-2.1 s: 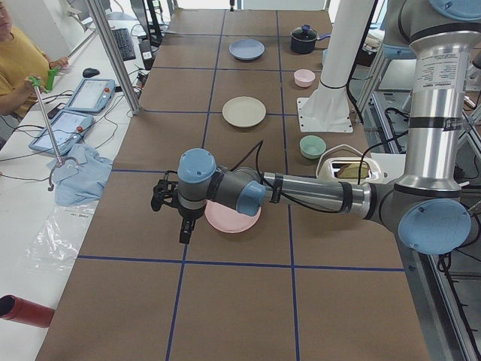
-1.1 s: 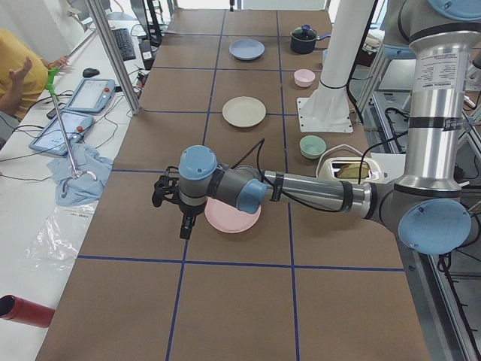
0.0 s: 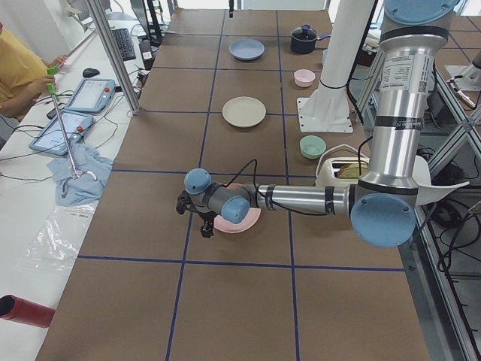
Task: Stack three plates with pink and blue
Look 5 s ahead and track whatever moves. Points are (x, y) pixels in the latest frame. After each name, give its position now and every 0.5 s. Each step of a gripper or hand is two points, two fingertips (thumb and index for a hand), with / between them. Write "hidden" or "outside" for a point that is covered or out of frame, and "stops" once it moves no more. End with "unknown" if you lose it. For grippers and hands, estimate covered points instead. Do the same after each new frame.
pink plate: (234, 209) (232, 197) (230, 186) (234, 161) (240, 131) (245, 107) stops
green-handled reacher stick: (73, 52) (71, 51) (70, 50) (70, 52) (70, 54) (71, 56) (71, 57) (63, 56) (47, 55) (37, 60) (34, 70)
left gripper: (206, 238)/(209, 234) (208, 227)/(211, 224) (211, 217)/(213, 215) (216, 187)/(219, 185) (224, 151)/(226, 149) (229, 121)/(231, 119) (227, 118)/(229, 115) stops
right gripper: (231, 18)/(232, 17) (231, 19)/(232, 17) (231, 19)/(232, 18) (232, 24)/(232, 22) (233, 30)/(234, 28) (235, 35)/(235, 33) (238, 36)/(238, 34) (242, 38)/(242, 36) (245, 41)/(245, 39) stops
hand (as seen in image) on the left: (51, 77)/(53, 83) (49, 77)/(52, 83) (47, 78)/(50, 83) (46, 80)/(48, 84) (44, 82)/(47, 87) (43, 84)/(46, 89) (44, 85)/(47, 90) (40, 89)/(45, 93) (32, 94)/(38, 99) (23, 104)/(29, 109) (14, 118)/(18, 124)
hand (as seen in image) on the right: (65, 56)/(68, 60) (70, 46)/(74, 50) (75, 36)/(80, 40) (77, 36)/(83, 39) (79, 40)/(85, 43) (80, 42)/(86, 45) (80, 42)/(86, 45) (73, 35)/(78, 36) (57, 22)/(62, 20) (47, 22)/(53, 18) (41, 32)/(50, 28)

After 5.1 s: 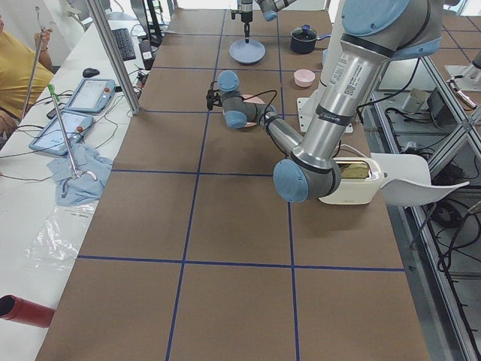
blue plate: (247, 51) (246, 66) (245, 81) (244, 95) (244, 105) (244, 109) stops
green-handled reacher stick: (33, 72) (31, 78) (28, 85) (26, 91) stops
left gripper: (225, 116)/(228, 113) (220, 118)/(223, 115) (215, 120)/(218, 117) (210, 122)/(212, 119) (210, 123)/(212, 120) (206, 138)/(209, 136) (197, 169)/(200, 169) (188, 199)/(192, 200) (178, 219)/(182, 221) (168, 240)/(173, 242) (166, 247)/(171, 249)
right gripper: (247, 43)/(247, 41) (248, 57)/(248, 56) (248, 72)/(248, 70) (249, 86)/(249, 84) (249, 90)/(250, 88) (246, 81)/(247, 79) (239, 59)/(240, 57) (234, 40)/(236, 37) (236, 28)/(238, 26) (238, 17)/(240, 16) (238, 13)/(240, 12)
hand (as seen in image) on the left: (13, 120)/(16, 126) (19, 103)/(22, 108) (26, 85)/(28, 91) (32, 68)/(35, 73) (33, 65)/(35, 70) (32, 65)/(35, 69) (32, 65)/(35, 69) (32, 65)/(35, 69) (34, 66)/(37, 70) stops
hand (as seen in image) on the right: (40, 34)/(50, 30) (40, 39)/(48, 35) (39, 44)/(47, 39) (39, 49)/(45, 44) (38, 49)/(43, 42) (37, 48)/(42, 42) (36, 49)/(41, 44) (35, 49)/(41, 45) (38, 48)/(43, 44) stops

